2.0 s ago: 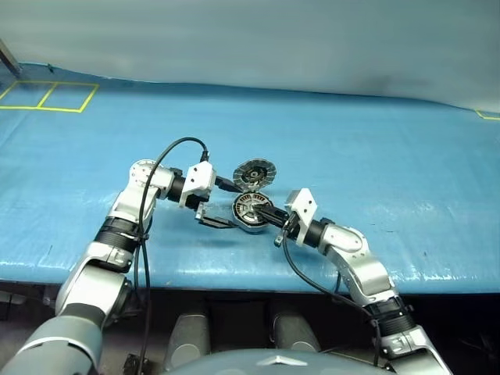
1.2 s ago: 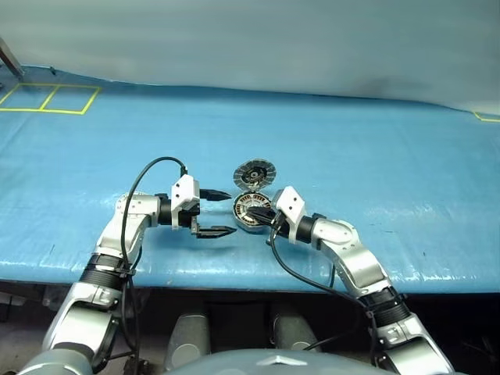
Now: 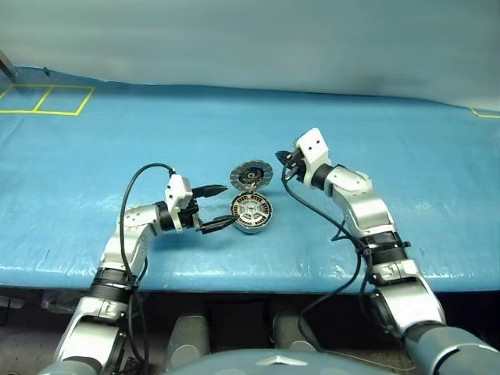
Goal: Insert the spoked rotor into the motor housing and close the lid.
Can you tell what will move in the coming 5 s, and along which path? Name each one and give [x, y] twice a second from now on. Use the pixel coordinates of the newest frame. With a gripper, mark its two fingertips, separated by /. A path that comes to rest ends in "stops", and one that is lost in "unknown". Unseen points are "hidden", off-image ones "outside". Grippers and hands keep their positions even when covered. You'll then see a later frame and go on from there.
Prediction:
silver motor housing with hinged lid: [252, 198] [252, 200] [251, 207] [251, 213] [251, 213] [251, 212] [251, 212] stops
left gripper: [227, 187]/[239, 216] [223, 193]/[234, 220] [221, 191]/[232, 218] [218, 189]/[230, 216] [224, 191]/[234, 219] [226, 195]/[236, 223] [226, 195]/[235, 223] [222, 198]/[230, 228] [223, 201]/[230, 230] [222, 195]/[231, 222] [221, 188]/[232, 213]
right gripper: [276, 152]/[276, 155] [250, 151]/[248, 154] [247, 177]/[246, 180] [245, 203]/[243, 206] [247, 195]/[243, 201] [259, 186]/[243, 204] [256, 193]/[240, 213] [254, 193]/[237, 211] stops

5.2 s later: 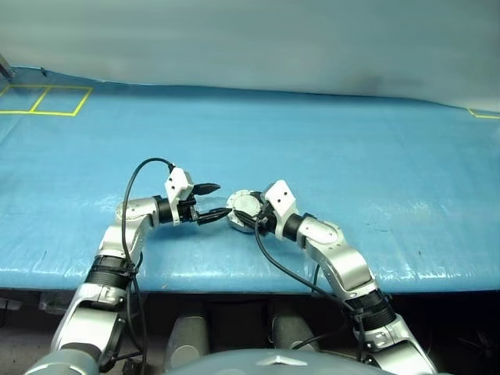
silver motor housing with hinged lid: [247, 211] [247, 211] [248, 211] [250, 212] [250, 212] [250, 212] [249, 212] [248, 211] [247, 211] [248, 208] [252, 179]
left gripper: [220, 186]/[232, 209] [230, 195]/[234, 201] [233, 201]/[235, 204] [234, 202]/[235, 205] [234, 203]/[235, 205] [234, 203]/[235, 206] [233, 203]/[235, 206] [232, 203]/[233, 206] [230, 204]/[232, 206] [229, 191]/[231, 194] [224, 179]/[232, 182]
right gripper: [250, 193]/[234, 210] [250, 193]/[233, 210] [251, 193]/[234, 212] [254, 189]/[233, 207] [269, 196]/[248, 203] [271, 202]/[262, 207] [260, 202]/[262, 213] [256, 204]/[257, 218] [260, 206]/[259, 218] [262, 203]/[261, 216] [268, 176]/[266, 188]

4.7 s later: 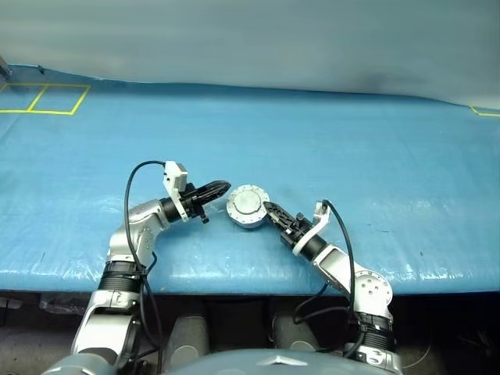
silver motor housing with hinged lid: [248, 206] [254, 160] [243, 163] [232, 166] [226, 167] [218, 167] [177, 159] [164, 160] [153, 166] stops
left gripper: [228, 182]/[230, 185] [221, 177]/[234, 180] [228, 166]/[233, 174] [235, 155]/[233, 168] [233, 156]/[229, 167] [224, 156]/[222, 168] [182, 147]/[183, 159] [169, 147]/[170, 159] [143, 151]/[146, 162] [168, 160]/[176, 177] [208, 170]/[221, 195]
right gripper: [263, 202]/[262, 214] [271, 159]/[270, 171] [261, 161]/[260, 173] [251, 162]/[251, 175] [250, 160]/[251, 172] [251, 157]/[253, 167] [252, 164]/[255, 174] [251, 166]/[255, 177] [250, 166]/[254, 177] [265, 169]/[260, 184] [284, 173]/[267, 192]

